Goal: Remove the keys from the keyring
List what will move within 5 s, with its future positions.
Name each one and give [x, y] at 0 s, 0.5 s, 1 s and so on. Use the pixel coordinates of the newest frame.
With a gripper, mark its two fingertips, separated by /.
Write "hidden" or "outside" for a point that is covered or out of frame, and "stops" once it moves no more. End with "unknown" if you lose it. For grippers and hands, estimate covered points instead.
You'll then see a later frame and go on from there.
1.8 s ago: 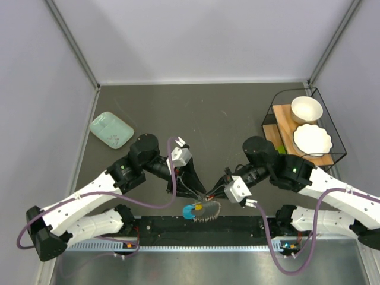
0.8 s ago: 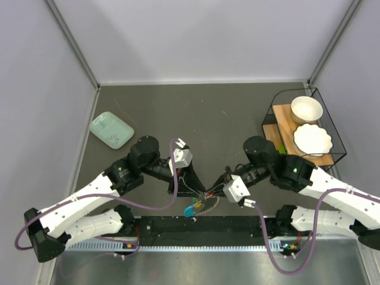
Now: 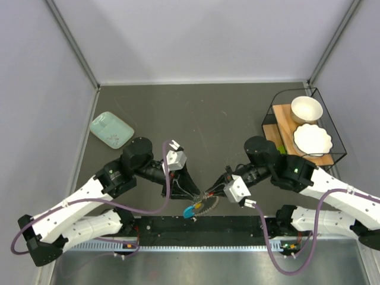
large metal keyring with blue handle: [201, 207] [202, 208] [204, 209] [203, 206] [202, 205] [203, 209] [208, 211] [208, 210] [208, 206] [207, 200] [205, 193]
key with red tag: [210, 195] [210, 195] [210, 195] [210, 193] [210, 192] [210, 192] [209, 191] [209, 190] [208, 186] [207, 181] [207, 174]
robot's left gripper: [200, 194]/[198, 199] [203, 193]/[201, 198] [204, 194]/[202, 198] [204, 194]/[203, 199] [202, 191]/[201, 195] [203, 192]/[202, 197] [205, 195]/[203, 199] [205, 193]/[204, 197] [205, 190]/[205, 190] [203, 182]/[203, 182] [204, 175]/[204, 175]
robot's right gripper: [206, 194]/[206, 194] [206, 193]/[206, 193] [206, 193]/[206, 193] [205, 192]/[205, 192] [205, 191]/[205, 191] [205, 191]/[205, 191] [204, 191]/[204, 191] [204, 189]/[204, 189] [204, 186]/[204, 186] [203, 179]/[203, 179] [203, 171]/[203, 171]

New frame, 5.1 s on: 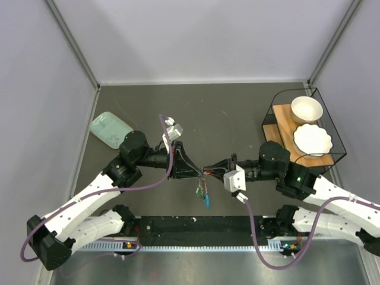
large metal keyring with blue handle: [204, 191] [201, 187] [195, 181] [194, 179] [192, 179] [192, 180] [197, 183] [193, 173] [194, 172] [197, 171] [198, 168]
key with red tag: [207, 172] [206, 167] [203, 171] [201, 170] [202, 168] [202, 167] [202, 165] hidden hidden hidden hidden
robot's left gripper: [203, 174]/[203, 174] [199, 167]/[199, 167] [197, 161]/[197, 161] [196, 160]/[196, 160] [194, 161]/[194, 161] [193, 164]/[193, 164] [195, 162]/[195, 164] [183, 139]/[187, 145] [182, 152]/[185, 163] [192, 152]/[197, 163] [189, 148]/[195, 158]
robot's right gripper: [203, 170]/[203, 170] [202, 166]/[202, 166] [199, 171]/[199, 171] [198, 170]/[198, 170] [199, 168]/[199, 168] [200, 167]/[200, 167] [199, 165]/[199, 165] [200, 158]/[200, 158] [199, 157]/[199, 157] [199, 159]/[199, 159] [199, 159]/[199, 159]

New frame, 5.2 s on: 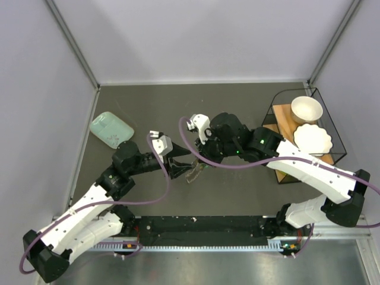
large metal keyring with blue handle: [198, 167] [197, 169] [199, 169] [200, 170] [200, 171] [198, 172] [194, 169] [196, 173] [198, 175] [198, 180] [197, 184]
robot's left gripper: [191, 152]/[195, 165] [192, 153]/[195, 164] [194, 153]/[196, 160] [196, 155]/[198, 161] [199, 160]/[199, 160] [197, 159]/[197, 159] [196, 161]/[196, 161] [196, 163]/[196, 163] [197, 162]/[197, 162] [197, 168]/[197, 168] [197, 172]/[197, 172]
robot's right gripper: [199, 160]/[199, 160] [200, 159]/[200, 159] [200, 160]/[200, 160] [199, 161]/[199, 161] [201, 161]/[201, 161] [203, 161]/[203, 161] [203, 159]/[203, 159] [206, 160]/[206, 160] [205, 162]/[205, 162] [210, 165]/[213, 159] [203, 172]/[204, 166]

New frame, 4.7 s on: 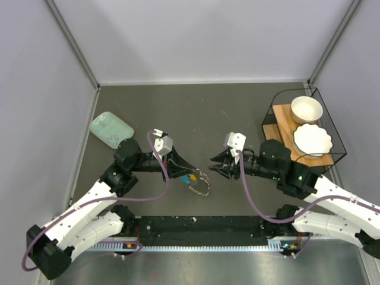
large metal keyring with blue handle: [197, 182] [197, 186] [197, 185] [198, 181] [201, 176] [200, 181] [199, 183] [199, 184] [199, 180] [197, 178] [190, 168]
key with red tag: hidden hidden hidden hidden [202, 173] [203, 181] [203, 181] [202, 182] [203, 180] [222, 204] [232, 216]
robot's left gripper: [197, 171]/[197, 171] [197, 173]/[197, 173] [197, 173]/[197, 173] [196, 166]/[196, 170] [194, 161]/[196, 171] [196, 164]/[197, 170] [199, 169]/[199, 174] [200, 172]/[200, 172] [200, 167]/[200, 167] [198, 164]/[198, 164] [192, 155]/[192, 155]
robot's right gripper: [209, 165]/[211, 159] [201, 174]/[202, 168] [199, 173]/[199, 171] [201, 170]/[201, 170] [201, 165]/[201, 165] [201, 171]/[201, 171] [201, 171]/[201, 171] [201, 171]/[201, 171] [200, 169]/[201, 167] [201, 169]/[201, 169] [208, 162]/[211, 158]

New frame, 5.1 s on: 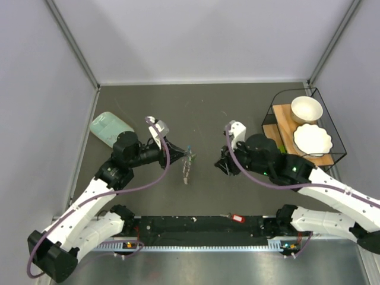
large metal keyring with blue handle: [188, 165] [174, 159] [167, 159] [168, 157] [169, 157] [166, 154] [164, 152] [162, 157] [165, 154] [171, 145] [172, 146]
key with red tag: [233, 217] [233, 217] [233, 218] [231, 217] [226, 207] [233, 174] [237, 167] stops
robot's left gripper: [187, 153]/[187, 153] [170, 147]/[170, 147] [165, 144]/[165, 144] [164, 144]/[164, 144] [163, 144]/[163, 144] [160, 143]/[160, 143] [161, 133]/[161, 133] [168, 134]/[168, 134] [171, 129]/[171, 129] [161, 152]/[161, 152] [158, 145]/[174, 143]
robot's right gripper: [215, 163]/[220, 159] [229, 203]/[235, 202] [234, 214]/[241, 214] [232, 214]/[235, 214] [231, 203]/[231, 203] [238, 160]/[238, 160] [227, 149]/[243, 149] [223, 143]/[243, 142] [222, 144]/[241, 142] [221, 145]/[239, 142] [214, 152]/[232, 148]

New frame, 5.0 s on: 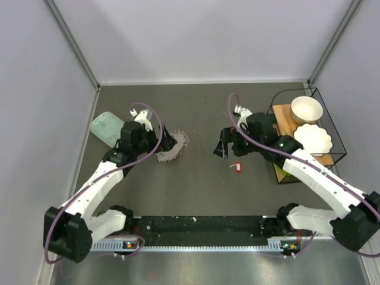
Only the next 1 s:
robot's left gripper: [159, 143]/[175, 142] [168, 134]/[179, 142] [167, 138]/[178, 147]
robot's right gripper: [214, 152]/[232, 148] [221, 148]/[238, 142] [222, 147]/[239, 142]

